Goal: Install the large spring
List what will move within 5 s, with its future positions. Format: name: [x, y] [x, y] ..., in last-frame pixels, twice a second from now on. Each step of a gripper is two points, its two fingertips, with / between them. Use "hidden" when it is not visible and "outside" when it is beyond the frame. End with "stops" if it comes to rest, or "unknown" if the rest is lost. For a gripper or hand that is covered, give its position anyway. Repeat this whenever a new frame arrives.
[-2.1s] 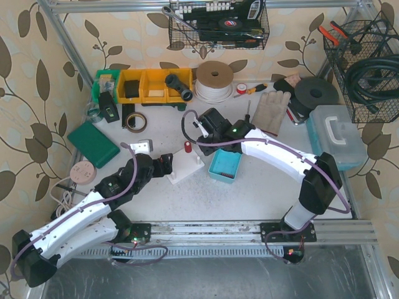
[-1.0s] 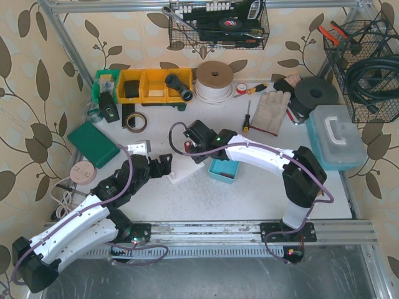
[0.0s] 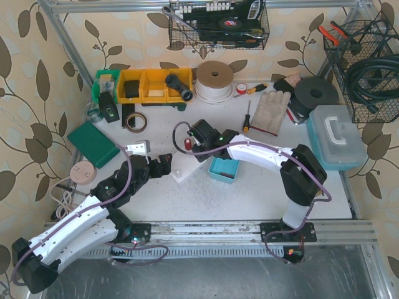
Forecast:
robot's left gripper: [150, 158]/[171, 155] [149, 158]/[170, 155] [149, 158]/[170, 155] [150, 158]/[171, 156] [151, 159]/[171, 156] [161, 160]/[181, 159] [168, 158]/[186, 157] [167, 156]/[185, 154] stops
robot's right gripper: [197, 151]/[202, 148] [198, 153]/[203, 150] [196, 152]/[201, 149] [195, 151]/[205, 145] [210, 137]/[221, 133] [220, 158]/[230, 155] [220, 170]/[229, 164] [221, 175]/[230, 169] [225, 171]/[233, 165] [228, 157]/[232, 155] [224, 162]/[234, 160]

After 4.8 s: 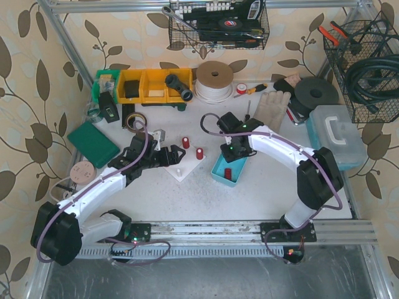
red spring: [228, 174] [224, 173] [227, 178] [229, 171] [229, 152] [224, 144] [220, 138] stops
robot's left gripper: [167, 155]/[184, 152] [165, 155]/[182, 152] [164, 155]/[180, 152] [164, 156]/[180, 152] [167, 155]/[181, 152] [193, 160]/[204, 159] [208, 144]/[219, 143] [215, 140]/[222, 139] [219, 138]/[223, 137] [219, 140]/[226, 138] [223, 143]/[227, 142]
robot's right gripper: [226, 159]/[236, 156] [221, 170]/[232, 168] [221, 177]/[230, 176] [225, 170]/[230, 169] [224, 148]/[230, 148] [219, 137]/[222, 140] [219, 131]/[220, 135] [219, 131]/[221, 135] [221, 131]/[222, 135] [222, 132]/[223, 137] [225, 131]/[225, 136]

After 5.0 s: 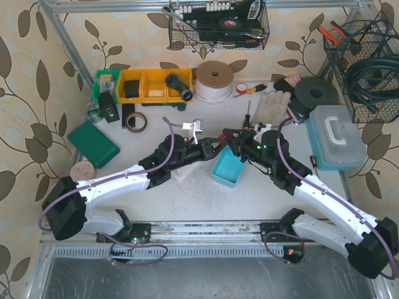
red spring: [223, 138] [220, 138] [203, 147] [188, 157] hidden hidden hidden hidden [178, 169] [180, 170] [182, 170]
robot's left gripper: [223, 143]/[227, 142] [222, 145]/[226, 144] [201, 153]/[207, 154] [177, 159]/[185, 161] [173, 170]/[181, 173] [170, 167]/[177, 169] [172, 171]/[179, 173] [173, 172]/[180, 174] [172, 171]/[179, 173] [175, 173]/[182, 175] [178, 172]/[185, 173]
robot's right gripper: [225, 132]/[225, 136] [224, 134]/[225, 139] [230, 141]/[243, 151] [219, 158]/[236, 161] [218, 156]/[236, 158] [219, 156]/[237, 158] stops

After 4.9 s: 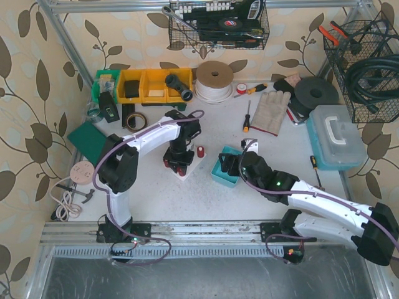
robot's left gripper: [177, 173]/[184, 174] [179, 171]/[186, 172] [180, 169]/[187, 170] [178, 167]/[189, 169] [170, 152]/[182, 153] [132, 145]/[153, 144] [105, 144]/[128, 142] [108, 147]/[127, 146] [114, 144]/[133, 143] [115, 143]/[135, 142] [119, 142]/[138, 142]
robot's right gripper: [221, 155]/[238, 157] [221, 156]/[239, 158] [222, 156]/[239, 158] [222, 156]/[239, 158] [222, 156]/[239, 158] [223, 151]/[245, 153] [246, 125]/[273, 126] [266, 137]/[290, 137] [260, 135]/[283, 132] [267, 135]/[291, 134] [266, 136]/[290, 134]

